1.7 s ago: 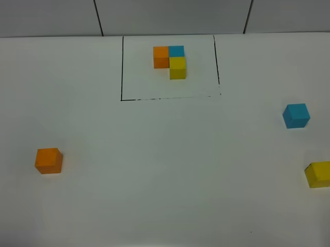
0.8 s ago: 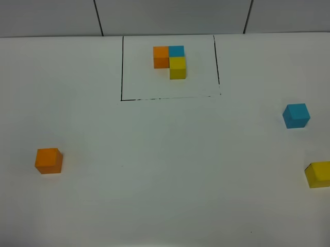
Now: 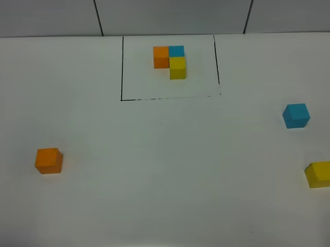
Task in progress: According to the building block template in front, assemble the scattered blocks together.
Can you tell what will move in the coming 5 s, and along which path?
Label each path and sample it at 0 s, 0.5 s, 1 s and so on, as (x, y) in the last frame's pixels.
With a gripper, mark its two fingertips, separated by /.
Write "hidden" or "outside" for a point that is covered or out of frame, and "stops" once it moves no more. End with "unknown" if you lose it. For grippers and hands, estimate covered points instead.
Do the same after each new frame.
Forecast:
orange cube: (49, 161) (49, 161) (49, 161) (49, 161) (49, 161) (49, 161) (49, 161) (49, 161) (49, 161) (49, 160) (61, 144)
left gripper: outside outside outside outside outside (48, 156)/(2, 160) (51, 159)/(5, 162) (57, 162)/(11, 166) (64, 168)/(22, 171) (68, 170)/(34, 173) (73, 156)/(48, 151)

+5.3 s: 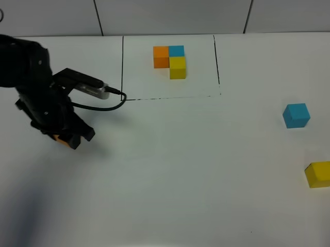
orange cube: (68, 135) hidden (160, 115) (165, 114) (169, 113) (168, 116) stops
left gripper: (75, 148)/(56, 139) (138, 133)/(132, 121) (159, 133)/(159, 117) (163, 132)/(164, 116) (166, 132)/(168, 114) (164, 135)/(167, 117) (164, 136)/(167, 116) (164, 122)/(169, 104) (164, 105)/(171, 88) (150, 79)/(155, 59) (109, 69)/(112, 44)

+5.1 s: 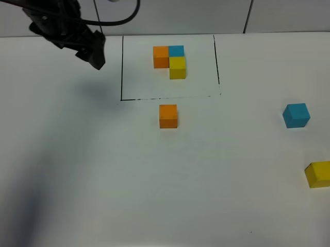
left gripper: (98, 68)/(101, 41) (13, 79)/(32, 69) outside outside outside outside outside outside outside outside outside

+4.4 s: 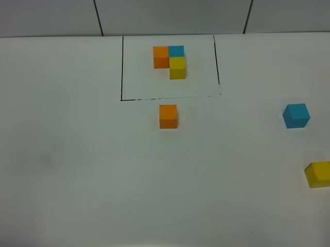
blue cube: (296, 116) (296, 116) (296, 116) (296, 116) (296, 116) (296, 116) (296, 116) (299, 115) (283, 120) (235, 114) (205, 113)
right gripper: outside outside outside outside outside (281, 114)/(329, 110) (282, 120)/(324, 115) (289, 122)/(317, 118) (277, 130)/(292, 118) (240, 131)/(241, 114) (214, 130)/(211, 113)

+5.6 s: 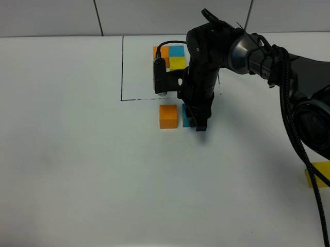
yellow cube: (319, 174) (319, 174) (319, 174) (319, 174) (319, 174) (319, 174) (319, 174) (319, 174) (319, 174) (320, 174) (295, 168)
right gripper: (201, 130)/(199, 113) (197, 133)/(195, 115) (197, 133)/(194, 115) (195, 133)/(194, 114) (213, 131)/(219, 117) (239, 134)/(253, 126) (275, 158)/(296, 153) (303, 178)/(329, 175) (298, 187)/(329, 182) (305, 188)/(329, 184) (284, 181)/(307, 179)

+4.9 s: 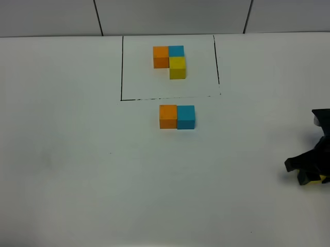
yellow cube: (312, 171) (241, 157) (195, 143) (190, 142) (185, 141) (185, 136) (186, 132) stops
right gripper: (301, 184)/(324, 182) (231, 170)/(253, 170) (184, 155)/(206, 153) (179, 154)/(201, 153) (174, 154)/(196, 152) (175, 149)/(195, 148) (176, 145)/(197, 144) (176, 144)/(197, 143) (175, 139)/(203, 135) (174, 132)/(212, 126) (173, 125)/(220, 116)

